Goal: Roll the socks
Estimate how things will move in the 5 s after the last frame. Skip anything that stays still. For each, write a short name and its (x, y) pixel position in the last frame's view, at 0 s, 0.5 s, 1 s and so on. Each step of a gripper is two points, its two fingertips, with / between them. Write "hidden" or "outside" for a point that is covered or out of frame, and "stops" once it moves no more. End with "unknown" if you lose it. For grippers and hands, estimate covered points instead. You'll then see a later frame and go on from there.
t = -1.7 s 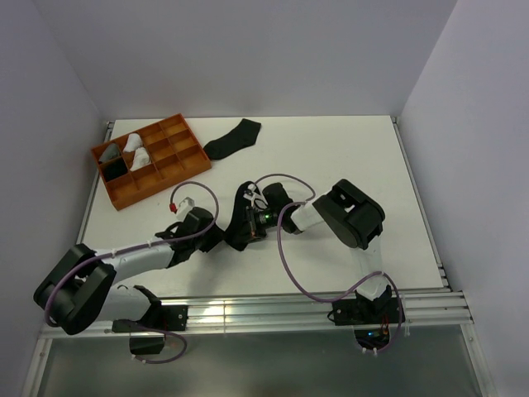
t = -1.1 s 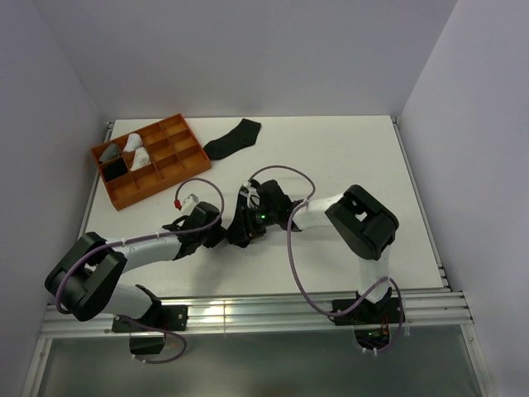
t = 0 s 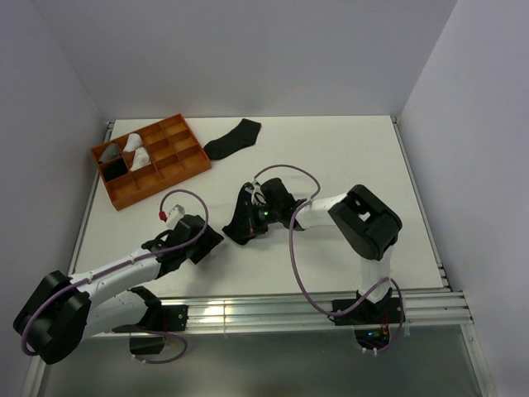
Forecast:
robot's left gripper: (208, 249)/(222, 237) (221, 242)/(228, 234) (227, 237)/(228, 236) (229, 236)/(229, 235) (227, 237)/(227, 237) (227, 237)/(227, 237) (226, 238)/(227, 237) (218, 243)/(225, 237) (214, 246)/(223, 237) (222, 239)/(227, 234) (227, 234)/(229, 232)
robot's right gripper: (234, 238)/(234, 238) (234, 244)/(234, 244) (235, 243)/(235, 243) (234, 234)/(243, 231) (238, 240)/(243, 238) stops

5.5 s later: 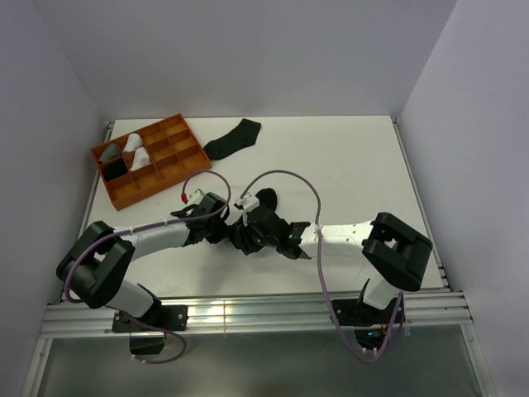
black sock: (252, 220) (252, 220) (252, 220) (247, 221) (241, 222) (241, 222) (242, 222) (242, 223) (243, 223) (244, 223) (241, 229)
robot's left gripper: (227, 234)/(229, 232) (227, 234)/(229, 233) (227, 234)/(229, 233) (216, 241)/(221, 237) (213, 247)/(225, 233) (223, 242)/(229, 234) stops
robot's right gripper: (237, 243)/(246, 237) (235, 248)/(243, 241) (234, 245)/(241, 240) (234, 242)/(234, 242) (236, 244)/(236, 244) (238, 244)/(238, 244) (240, 239)/(245, 238) (233, 245)/(241, 238) (231, 247)/(237, 241) (231, 249)/(236, 244) (231, 248)/(231, 248)

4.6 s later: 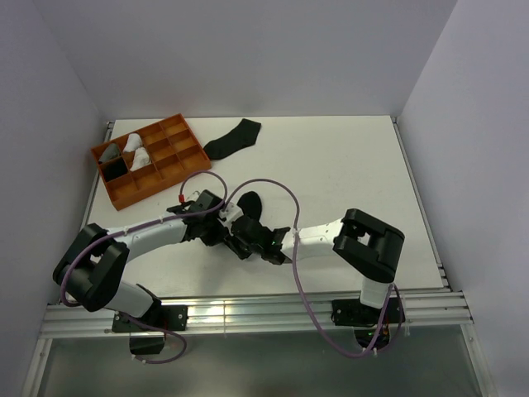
black sock: (244, 223) (241, 230) (238, 230) (239, 230) (240, 229) (241, 228) (242, 227) (241, 227) (239, 228) stops
robot's left gripper: (224, 239)/(226, 238) (220, 238)/(226, 232) (213, 245)/(225, 233) (219, 242)/(226, 235) (226, 238)/(227, 237) (225, 238)/(226, 237) (226, 238)/(227, 238) (226, 238)/(227, 237) (222, 237)/(230, 233) (208, 239)/(225, 227) (213, 245)/(226, 234)

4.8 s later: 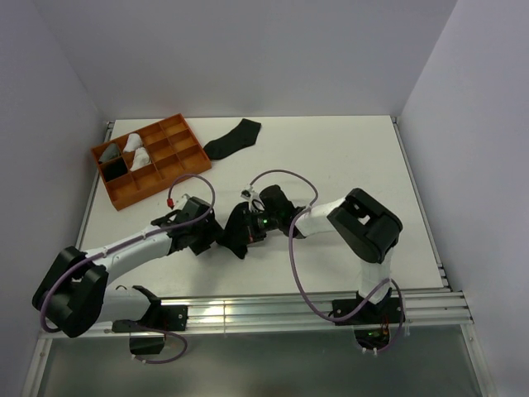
robot's left gripper: (209, 245)/(224, 233) (217, 243)/(227, 235) (224, 238)/(227, 236) (227, 234)/(230, 233) (228, 234)/(231, 233) (227, 234)/(230, 232) (213, 230)/(230, 221) (207, 244)/(222, 232) (216, 243)/(226, 233) (225, 235)/(229, 230) (223, 235)/(229, 231)
robot's right gripper: (232, 245)/(232, 245) (233, 244)/(233, 244) (237, 240)/(241, 240) (231, 245)/(242, 235) (233, 252)/(241, 241) (238, 245)/(239, 243) (234, 247)/(235, 246) (236, 249)/(237, 248) (235, 248)/(237, 248) (237, 241)/(243, 240) (230, 245)/(242, 234)

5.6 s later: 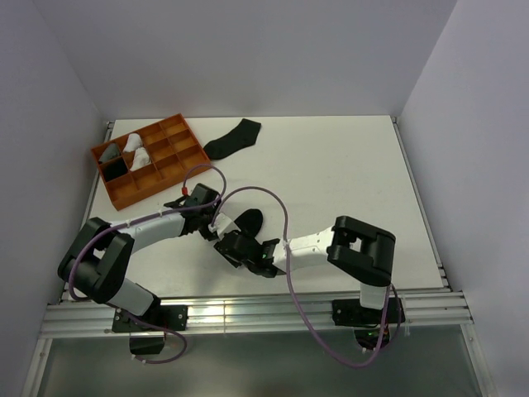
black sock: (241, 231) (241, 231) (236, 231) (234, 232) (234, 234) (235, 233) (235, 233) (235, 233) (235, 233) (229, 236) (223, 237)
robot's left gripper: (223, 235)/(229, 232) (217, 237)/(231, 228) (210, 245)/(223, 230) (215, 245)/(224, 234) (218, 242)/(221, 237) (221, 234)/(222, 233) (220, 234)/(221, 234) (220, 234)/(221, 234) (221, 234)/(222, 233) (209, 234)/(227, 221) (200, 250)/(214, 235)
robot's right gripper: (231, 250)/(241, 239) (237, 242)/(237, 242) (235, 244)/(235, 244) (233, 248)/(233, 248) (232, 248)/(233, 248) (232, 243)/(241, 239) (227, 249)/(238, 239) (228, 251)/(238, 241) (233, 244)/(233, 244) (232, 245)/(232, 245) (226, 250)/(226, 250)

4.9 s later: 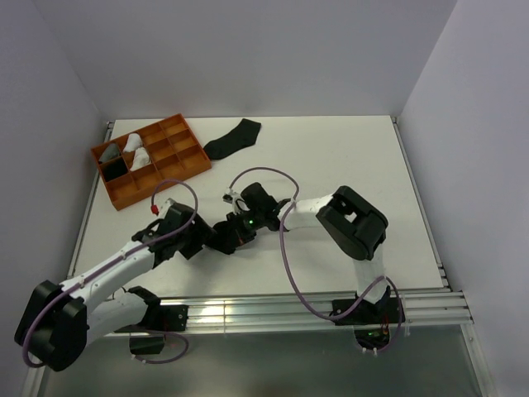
black sock: (223, 237) (223, 238) (226, 239) (233, 235) (236, 235) (236, 234) (236, 234) (235, 237) stops
robot's left gripper: (201, 246)/(215, 232) (202, 250)/(213, 237) (213, 241)/(217, 237) (223, 231)/(227, 228) (225, 230)/(230, 228) (226, 231)/(231, 228) (221, 232)/(235, 225) (209, 230)/(225, 217) (213, 239)/(224, 227) (221, 238)/(226, 233) (221, 236)/(226, 233)
robot's right gripper: (226, 250)/(226, 250) (227, 251)/(227, 251) (228, 252)/(229, 251) (236, 240)/(246, 234) (230, 245)/(241, 235) (229, 248)/(238, 238) (233, 242)/(233, 242) (234, 242)/(234, 242) (234, 245)/(234, 245) (235, 244)/(235, 244) (229, 237)/(239, 229)

